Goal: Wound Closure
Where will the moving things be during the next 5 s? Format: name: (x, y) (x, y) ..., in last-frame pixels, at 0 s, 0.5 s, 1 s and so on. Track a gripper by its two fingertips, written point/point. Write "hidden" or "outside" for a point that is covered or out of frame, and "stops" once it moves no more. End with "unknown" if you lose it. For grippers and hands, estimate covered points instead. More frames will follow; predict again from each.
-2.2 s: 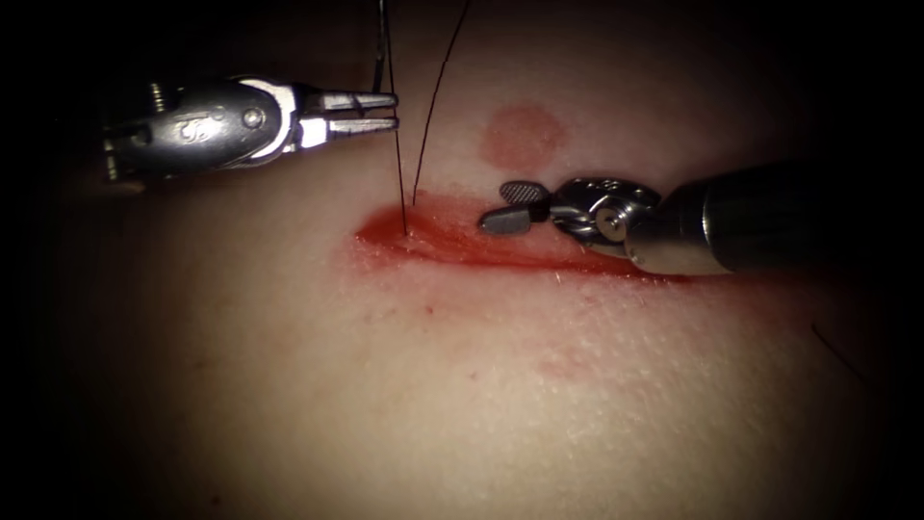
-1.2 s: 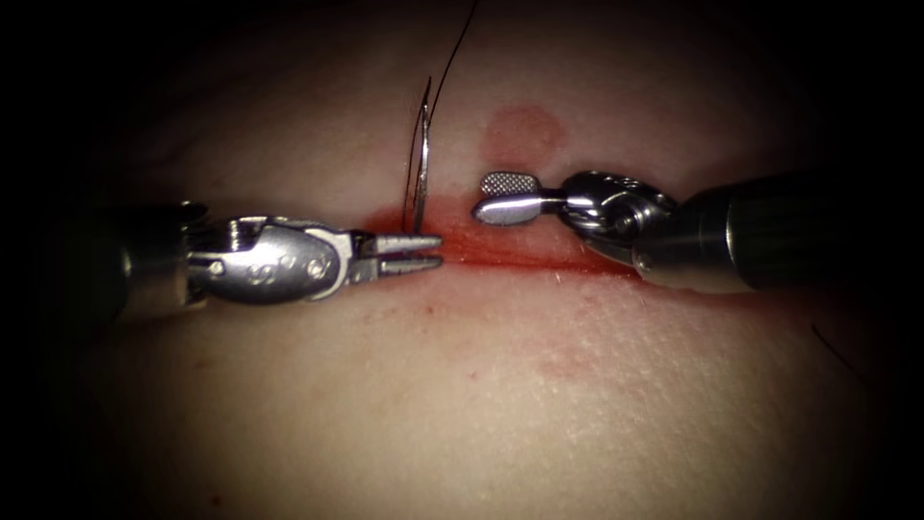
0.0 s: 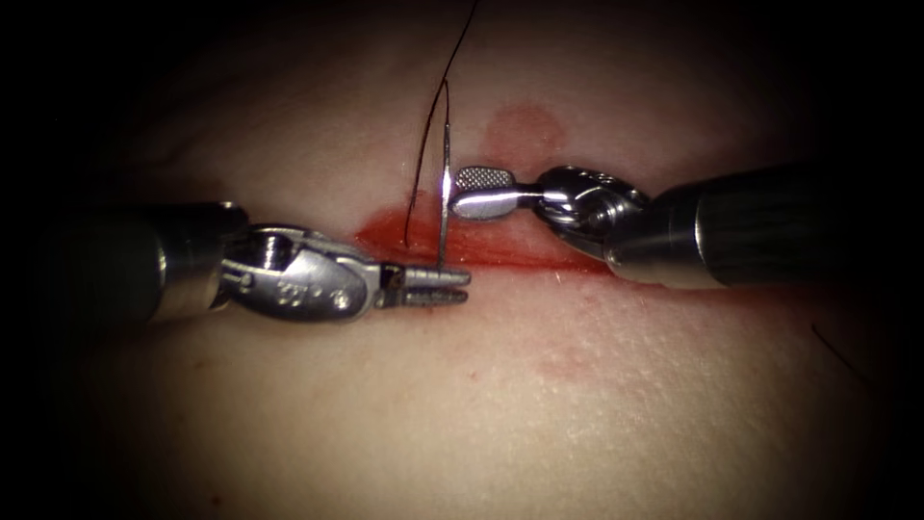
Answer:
curved suture needle: (446, 194) (445, 197) (444, 200) (444, 203) (447, 209) (449, 214) (451, 215) (452, 217) (452, 217) (445, 213) (437, 210)
left gripper: (471, 277)/(468, 296) (472, 277)/(468, 295) (473, 276)/(469, 294) (474, 277)/(469, 294) (475, 282)/(471, 299) (476, 284)/(471, 305) (475, 273)/(467, 313) (474, 263)/(463, 320) (465, 254)/(452, 323) (421, 254)/(414, 306) (377, 254)/(377, 289)
right gripper: (455, 178)/(450, 208) (456, 173)/(452, 201) (457, 167)/(454, 194) (455, 164)/(452, 189) (441, 169)/(439, 193) (430, 174)/(429, 196) (430, 177)/(428, 194) (429, 181)/(428, 191) (427, 181)/(426, 187) (419, 169)/(418, 177) (412, 158)/(410, 166)

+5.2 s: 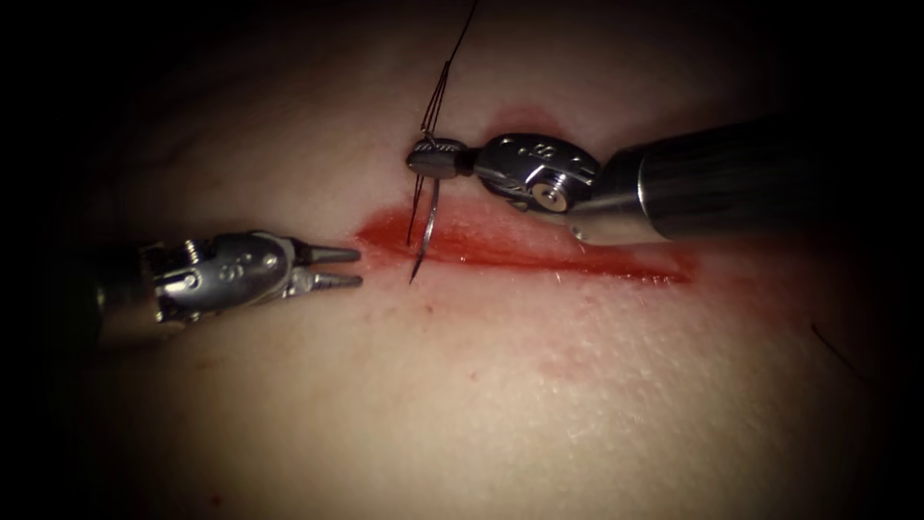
curved suture needle: (435, 208) (430, 203) (427, 200) (421, 199) (414, 200) (412, 202) stops
black suture thread: (433, 111) (430, 110) (427, 110) (423, 111) (418, 114) (412, 117) (407, 120) (405, 122) (406, 123) (408, 121) (416, 113)
left gripper: (360, 254)/(362, 282) (386, 245)/(389, 264) (401, 242)/(404, 254) (402, 240)/(404, 250) (405, 234)/(407, 243) (407, 231)/(409, 240) (409, 228)/(411, 238) (409, 230)/(410, 240) (406, 234)/(407, 244) stops
right gripper: (409, 153)/(407, 162) (404, 149)/(403, 159) (401, 146)/(400, 156) (396, 141)/(392, 152) (389, 139)/(382, 153) (386, 144)/(378, 159) (384, 148)/(374, 165) (381, 152)/(371, 170) (377, 156)/(367, 174) (377, 156)/(368, 170) (386, 148)/(379, 161)

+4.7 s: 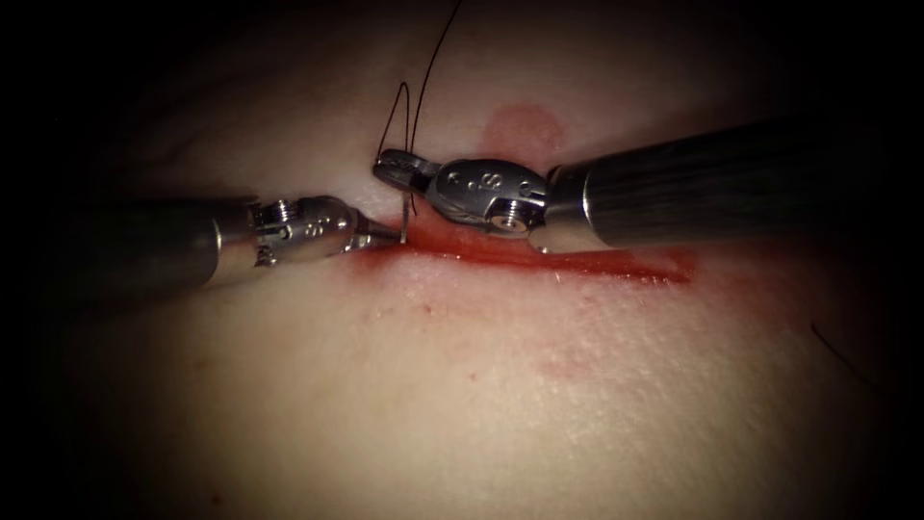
curved suture needle: (404, 208) (409, 204) (408, 211) (407, 217) (406, 221) (406, 221) (401, 227) (410, 215) stops
left gripper: (403, 234)/(403, 241) (400, 234)/(400, 241) (372, 224)/(372, 235) (360, 221)/(360, 234) (372, 228)/(372, 241) (381, 261)/(381, 273) (399, 251)/(397, 263) (395, 255)/(393, 268) (382, 288)/(381, 302) (379, 326)/(378, 339) (394, 317)/(393, 330)
right gripper: (381, 155)/(372, 168) (390, 143)/(383, 156) (386, 152)/(380, 165) (384, 160)/(379, 173) (385, 165)/(380, 178) (385, 166)/(380, 178) (380, 179)/(375, 189) (388, 169)/(384, 178) stops

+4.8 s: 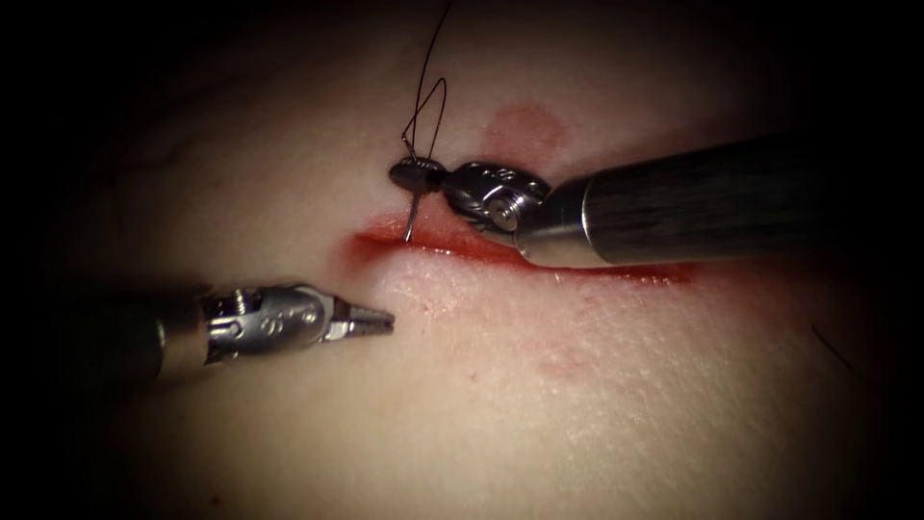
curved suture needle: (413, 212) (411, 213) (410, 213) (409, 214) (401, 218) (394, 222) (396, 216) (398, 211) (395, 215) (390, 226) (384, 242)
right gripper: (393, 166)/(388, 176) (392, 167)/(388, 176) (392, 168)/(388, 176) (391, 169)/(388, 176) (383, 175)/(380, 183) (374, 182)/(372, 189) (376, 175)/(374, 182) (379, 169)/(377, 175) (376, 175)/(374, 181) (369, 187)/(367, 193) (363, 195)/(362, 204)

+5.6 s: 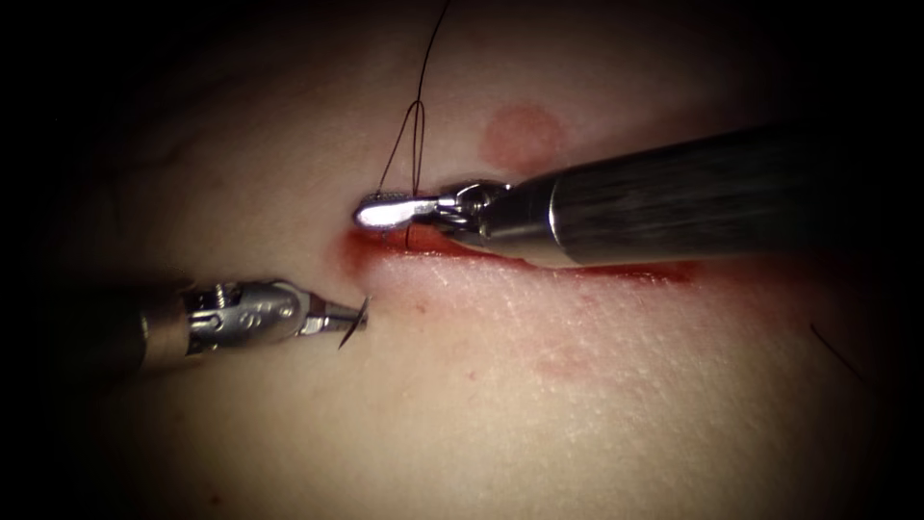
curved suture needle: (377, 261) (396, 262) (401, 261) (401, 259) (401, 259) (399, 262) (398, 264) (397, 265) (397, 266) (377, 289) (366, 273)
black suture thread: (413, 139) (440, 155) (442, 154) (445, 166) (443, 148) (441, 142) (440, 139) (438, 137) (435, 139) (417, 153) (407, 158)
left gripper: (367, 313)/(365, 326) (362, 317)/(361, 330) (362, 317)/(361, 330) (361, 315)/(360, 328) (360, 317)/(358, 330) (353, 294)/(349, 335) (380, 286)/(373, 330) (409, 287)/(400, 322) (403, 298)/(400, 313) (394, 338)/(391, 358) (389, 333)/(386, 355)
right gripper: (357, 205)/(355, 218) (420, 212)/(413, 239) (448, 178)/(436, 209) (482, 184)/(474, 219) (555, 144)/(553, 177) (559, 151)/(558, 187) (546, 175)/(546, 212) (537, 194)/(538, 233) (534, 195)/(536, 234) (524, 204)/(527, 246) (517, 214)/(520, 258)

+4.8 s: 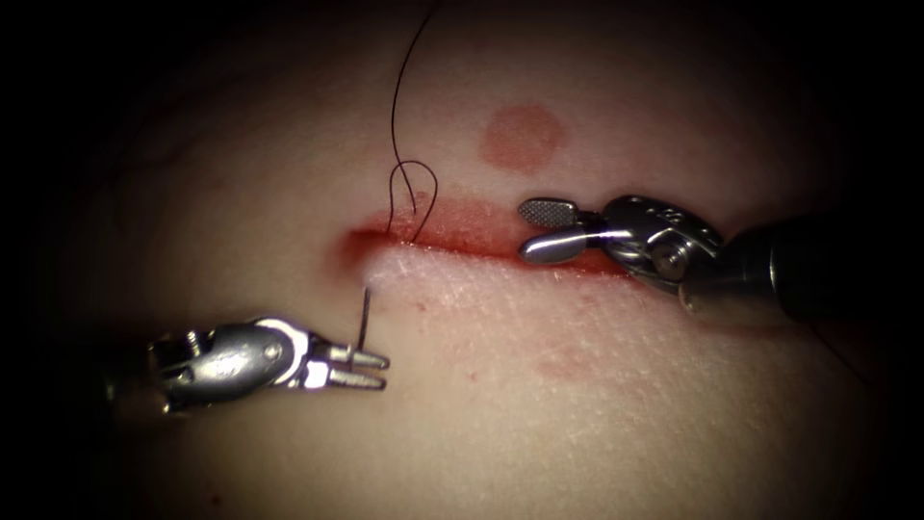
curved suture needle: (365, 303) (368, 227) (371, 152) (374, 91) hidden (278, 29) (261, 29) stops
black suture thread: (407, 162) (407, 152) (406, 142) (404, 133) (396, 126) (386, 127) (381, 129) (382, 129) (383, 129) (385, 134) (378, 157)
left gripper: (388, 363)/(385, 384) (389, 288)/(387, 311) (389, 214)/(388, 238) (376, 124)/(375, 143) (317, 14)/(318, 18) (300, 68)/(302, 92) (282, 69)/(286, 92) (283, 71)/(287, 94) stops
right gripper: (518, 209)/(521, 253) (515, 220)/(518, 265) (511, 231)/(514, 278) (500, 247)/(503, 296) (449, 275)/(446, 330) (373, 267)/(356, 316) (364, 267)/(361, 279) (370, 256)/(357, 287) (372, 253)/(353, 297) (362, 277)/(359, 288) (331, 324)/(326, 337)

